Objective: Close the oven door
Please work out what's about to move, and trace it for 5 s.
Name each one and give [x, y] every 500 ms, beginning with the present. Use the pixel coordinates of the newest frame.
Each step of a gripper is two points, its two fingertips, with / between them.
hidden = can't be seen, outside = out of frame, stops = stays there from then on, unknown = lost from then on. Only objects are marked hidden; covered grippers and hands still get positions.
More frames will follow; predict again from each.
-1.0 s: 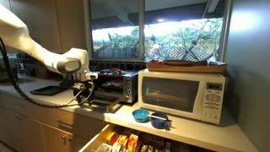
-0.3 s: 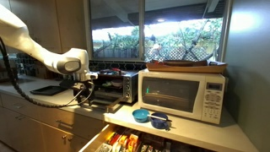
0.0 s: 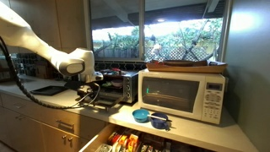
toaster oven glass door: [100, 100] [100, 100] [100, 100] [100, 100] [100, 100] [100, 100] [100, 100] [100, 100] [100, 98] [101, 93] [103, 89]
gripper: [94, 105]/[83, 102] [106, 110]/[94, 102] [109, 110]/[97, 102] [114, 108]/[102, 101] [114, 107]/[102, 100] [115, 110]/[105, 102] [117, 109]/[108, 101] [114, 109]/[106, 100] [113, 104]/[105, 94] [111, 93]/[104, 84] [115, 88]/[106, 82]

